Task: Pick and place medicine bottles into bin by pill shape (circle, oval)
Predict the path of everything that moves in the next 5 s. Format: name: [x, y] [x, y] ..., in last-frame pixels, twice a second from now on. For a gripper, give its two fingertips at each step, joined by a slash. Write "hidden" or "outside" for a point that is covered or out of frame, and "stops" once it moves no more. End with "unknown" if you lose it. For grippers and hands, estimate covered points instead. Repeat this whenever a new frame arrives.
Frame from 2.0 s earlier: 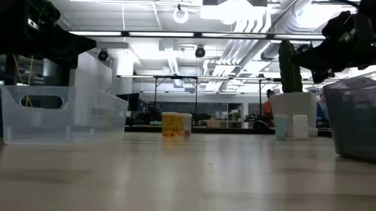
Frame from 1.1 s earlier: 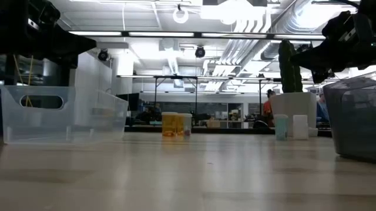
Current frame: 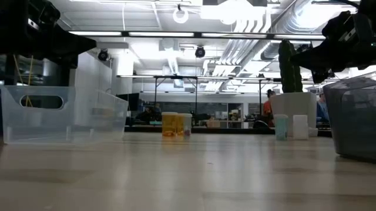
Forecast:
robot's left gripper: [95, 44]/[95, 44] [95, 44]/[95, 44] [95, 44]/[95, 44] [95, 44]/[95, 44] [95, 44]/[95, 44] [95, 45]/[95, 44] [97, 38]/[97, 38] [114, 11]/[114, 11] [123, 11]/[123, 11] stops
robot's right gripper: [289, 61]/[289, 61] [289, 61]/[289, 61] [289, 61]/[289, 61] [289, 61]/[289, 61] [289, 61]/[289, 61] [289, 61]/[289, 61] [291, 21]/[291, 21] [280, 23]/[280, 23] [283, 71]/[288, 73] [291, 98]/[303, 99] [290, 114]/[303, 114]

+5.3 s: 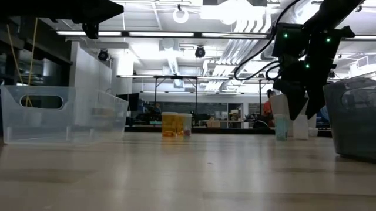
white medicine bottle: [300, 127] [301, 127] [306, 111] [250, 51] [226, 23] [278, 14] hidden hidden hidden hidden hidden
robot's right gripper: [292, 120]/[306, 119] [294, 121]/[304, 120] [300, 103]/[307, 103] [249, 32]/[251, 38] [228, 12]/[229, 19] outside outside outside/[374, 102] outside/[371, 103] [350, 59]/[345, 64] [274, 58]/[278, 59]

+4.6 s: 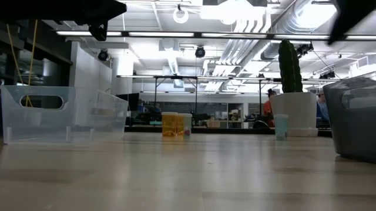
orange medicine bottle: [170, 124] [170, 124] [170, 124] [170, 124] [170, 124] [170, 124] [170, 124] [170, 124] [169, 124] [161, 71] [134, 44]
robot's left gripper: [126, 8]/[126, 8] [126, 8]/[126, 8] [126, 9]/[126, 9] [127, 11]/[127, 11] [136, 33]/[136, 30] [163, 79]/[169, 75] [168, 110]/[176, 107] [167, 116]/[176, 114] [168, 116]/[174, 115] [164, 77]/[168, 74] [129, 20]/[126, 9]
robot's right gripper: [325, 38]/[323, 44] [255, 59]/[259, 62] [214, 24]/[216, 32] [214, 26]/[216, 34] [214, 27]/[216, 35] [214, 28]/[216, 35] [215, 28]/[216, 36] [215, 29]/[217, 37] stops

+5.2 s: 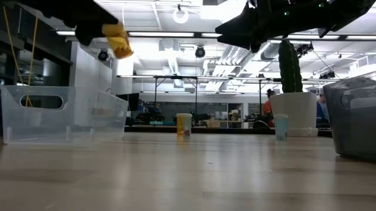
orange medicine bottle: [117, 40] [86, 86] [86, 107] [86, 108] [86, 108] [86, 108] [86, 109] [85, 111] [83, 117] [82, 121] [83, 121]
robot's left gripper: [119, 35]/[116, 25] [93, 78]/[88, 73] [94, 97]/[92, 95] [94, 97]/[92, 94] [93, 98]/[92, 94] [93, 97]/[92, 94] [93, 97]/[92, 94] [92, 100]/[90, 97] [90, 110]/[89, 109] [98, 89]/[94, 85] [137, 19]/[134, 9]

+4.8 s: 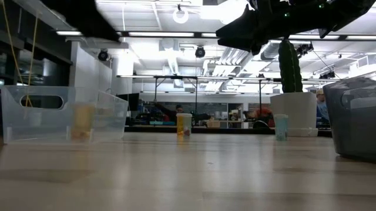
pale teal medicine bottle: [281, 127] [281, 127] [281, 127] [281, 127] [281, 127] [280, 127] [242, 102] [199, 66] [181, 51] [170, 48] [162, 46]
robot's left gripper: [123, 39]/[121, 33] [138, 35]/[135, 24] [138, 32]/[135, 21] [138, 32]/[134, 21] [138, 33]/[134, 22] [138, 33]/[134, 22] [138, 33]/[134, 22] [141, 44]/[137, 30] [161, 56]/[159, 43] [164, 55]/[159, 41] [164, 52]/[160, 41]
robot's right gripper: [215, 35]/[217, 42] [216, 37]/[219, 45] [244, 84]/[254, 87] [274, 112]/[287, 111] [270, 120]/[282, 118] [273, 120]/[281, 119] [242, 100]/[248, 100] [192, 45]/[195, 49] [182, 39]/[185, 45] [165, 37]/[167, 42] [164, 35]/[166, 40]

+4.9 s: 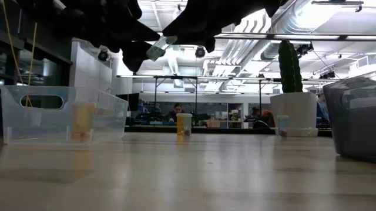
orange medicine bottle: [83, 121] [83, 121] [83, 121] [83, 121] [83, 121] [83, 121] [83, 121] [83, 121] [81, 121] [75, 121] [71, 122]
pale teal medicine bottle: [162, 46] [161, 45] [161, 43] [149, 40] [120, 49] [97, 69] [71, 84] [58, 93] [57, 106] [53, 117] [48, 120]
clear plastic bin: [65, 115] [65, 115] [65, 115] [65, 115] [65, 115] [65, 115] [65, 115] [65, 115] [63, 115] [57, 115] [52, 115]
robot's left gripper: [164, 52]/[159, 39] [164, 51]/[161, 44] [164, 50]/[162, 45] [156, 49]/[154, 44] [118, 47]/[117, 42] [100, 75]/[99, 71] [63, 93]/[57, 87] [57, 98]/[51, 93] [58, 114]/[50, 112] [44, 128]/[34, 127] [38, 129]/[26, 127]
robot's right gripper: [164, 35]/[166, 41] [164, 34]/[166, 39] [163, 33]/[167, 40] [170, 13]/[176, 22] [172, 19]/[179, 27] [172, 19]/[178, 27] [172, 19]/[178, 27] [173, 23]/[179, 30] stops

